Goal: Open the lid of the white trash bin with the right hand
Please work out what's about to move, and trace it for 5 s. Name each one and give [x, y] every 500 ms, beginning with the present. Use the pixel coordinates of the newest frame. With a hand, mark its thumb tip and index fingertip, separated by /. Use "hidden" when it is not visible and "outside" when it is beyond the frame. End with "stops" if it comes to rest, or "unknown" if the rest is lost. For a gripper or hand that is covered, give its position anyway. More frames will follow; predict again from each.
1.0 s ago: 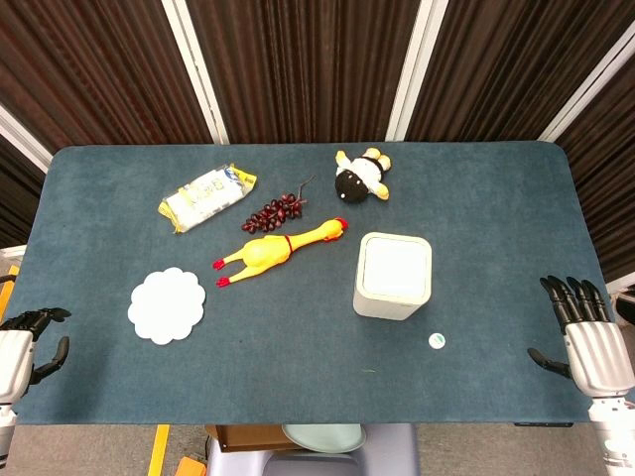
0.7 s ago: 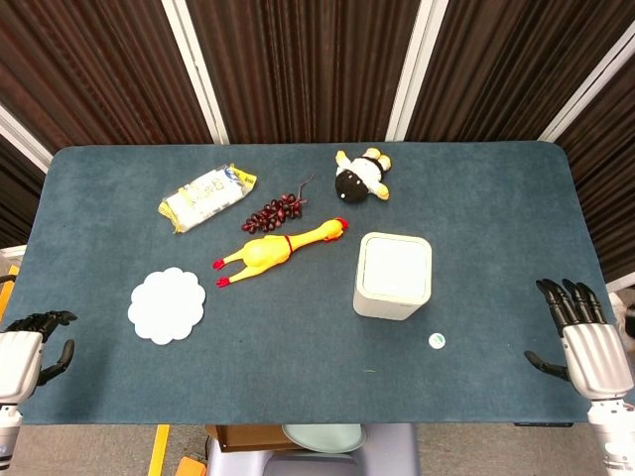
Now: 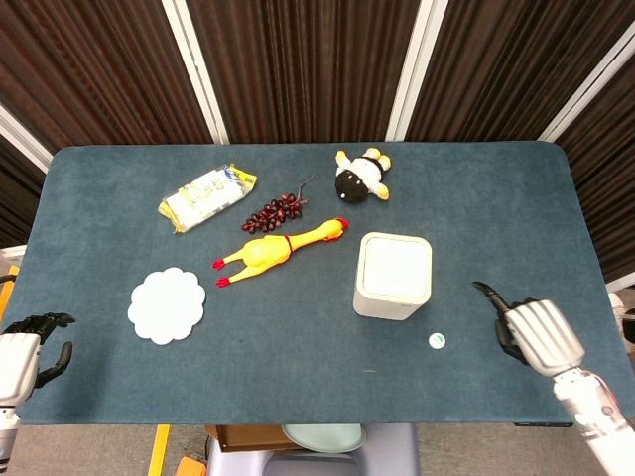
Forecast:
right robot hand: [498, 324]/[474, 284] [444, 311]/[419, 282] [425, 307]/[400, 278] [427, 303]/[402, 273] [452, 311]/[427, 280] [475, 338]/[455, 303] [468, 353]/[452, 313] [453, 352]/[439, 319] [440, 349]/[428, 322] [437, 351]/[427, 327] [439, 346]/[433, 327]

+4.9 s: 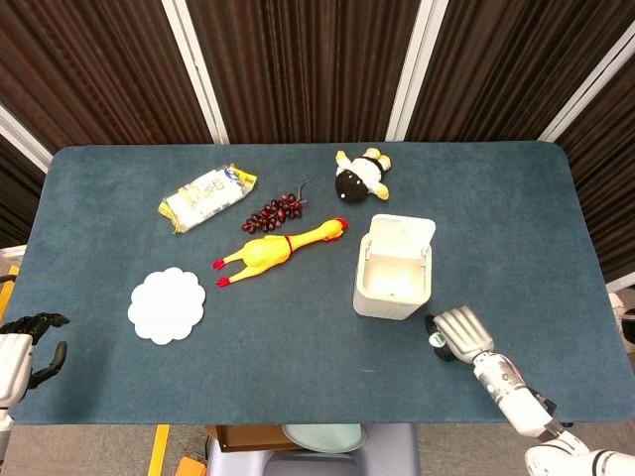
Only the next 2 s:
white and green bottle cap: [438, 339] [451, 323] [416, 282] hidden hidden
right robot hand: [437, 349]/[430, 330] [449, 333]/[446, 312] [414, 292]/[411, 271] [422, 288]/[412, 242] [489, 321]/[487, 264]

